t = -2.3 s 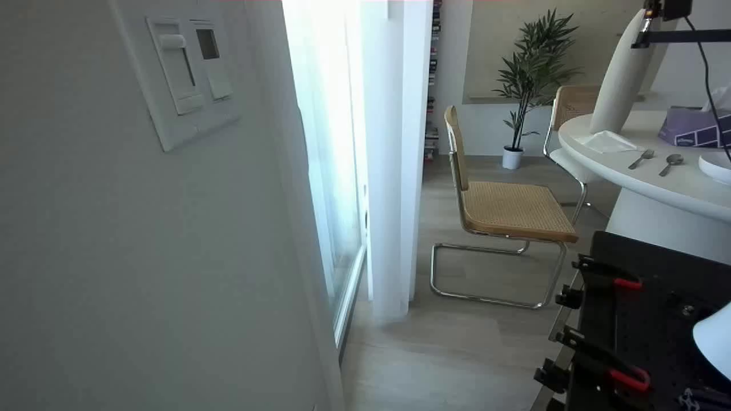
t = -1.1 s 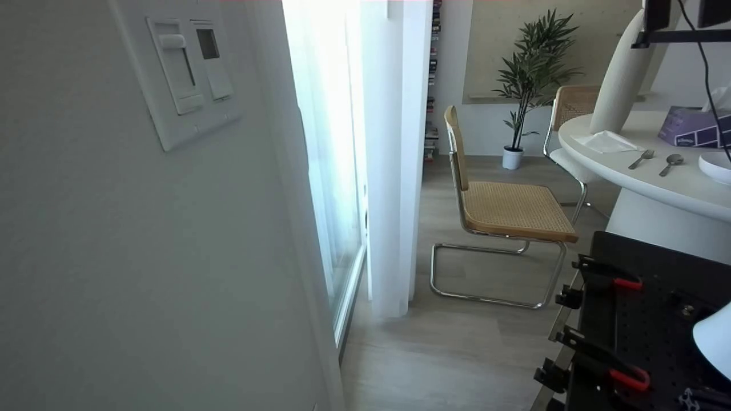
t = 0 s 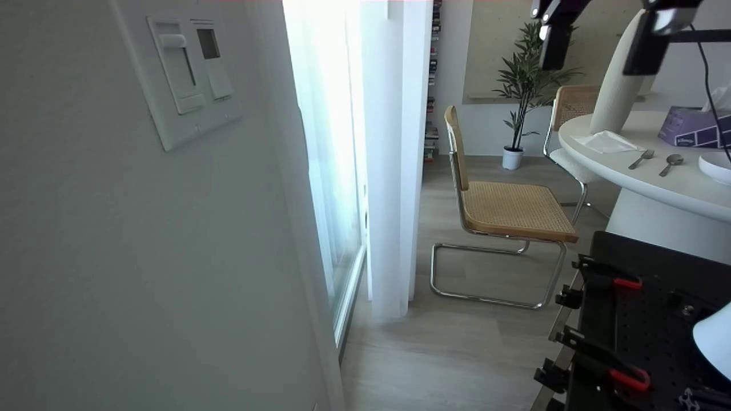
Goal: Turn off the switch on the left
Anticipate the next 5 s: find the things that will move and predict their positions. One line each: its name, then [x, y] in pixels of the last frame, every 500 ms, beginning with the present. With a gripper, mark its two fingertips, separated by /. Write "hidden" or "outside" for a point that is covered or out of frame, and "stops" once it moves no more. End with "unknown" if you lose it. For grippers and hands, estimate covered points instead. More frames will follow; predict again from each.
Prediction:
black robot gripper: [552, 67]/[641, 72] [468, 83]/[524, 87] [384, 99]/[408, 102] [302, 112]/[295, 114] [239, 97]/[232, 96] [193, 84]/[186, 81] [217, 79]/[209, 77] [229, 86]/[221, 84] [214, 93]/[206, 91] [203, 98]/[195, 96] [202, 98]/[194, 96]

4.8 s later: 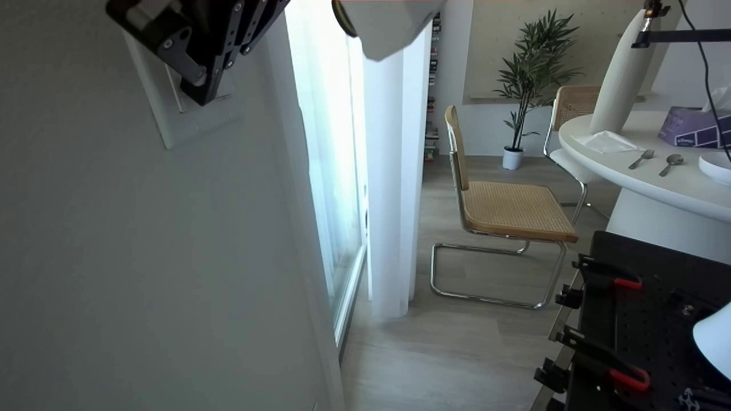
black robot gripper: [202, 98]/[194, 96] [202, 98]/[194, 96] [206, 97]/[198, 94] [209, 95]/[201, 93] [216, 93]/[208, 92] [216, 92]/[207, 91] [216, 91]/[207, 90] [218, 93]/[209, 92] [271, 111]/[262, 112] [330, 127]/[323, 129] [344, 136]/[338, 138]

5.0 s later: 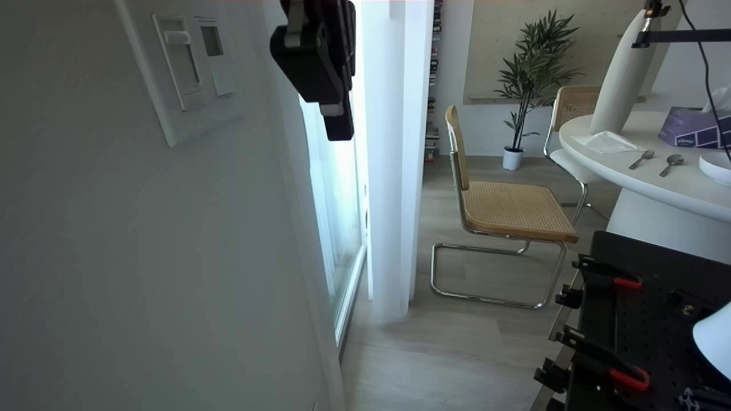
black robot gripper: [344, 136]/[338, 138] [267, 133]/[259, 136] [209, 124]/[199, 127] [225, 102]/[215, 103] [236, 103]/[228, 104] [236, 106]/[228, 107] [240, 103]/[231, 104] [252, 103]/[243, 105] [247, 107]/[238, 109] [225, 105]/[215, 107] [210, 98]/[201, 99]

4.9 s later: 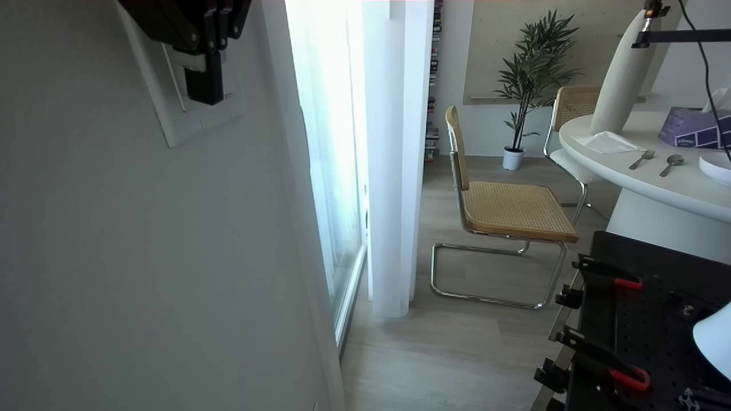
black robot gripper: [210, 98]/[201, 99] [211, 96]/[202, 98] [213, 96]/[204, 97] [215, 99]/[206, 100] [224, 109]/[215, 110] [266, 113]/[258, 115] [320, 115]/[313, 117] [356, 88]/[352, 90] [417, 11]/[410, 11] outside outside

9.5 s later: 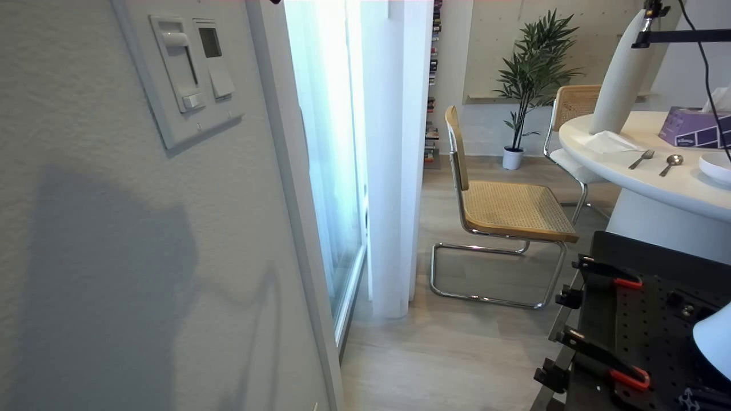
black robot gripper: [276, 1]/[271, 0] [276, 4]/[270, 2] [275, 8]/[269, 5] outside outside outside outside [195, 5]/[188, 1] [186, 12]/[178, 8] [176, 19]/[167, 15] [174, 27]/[165, 22]

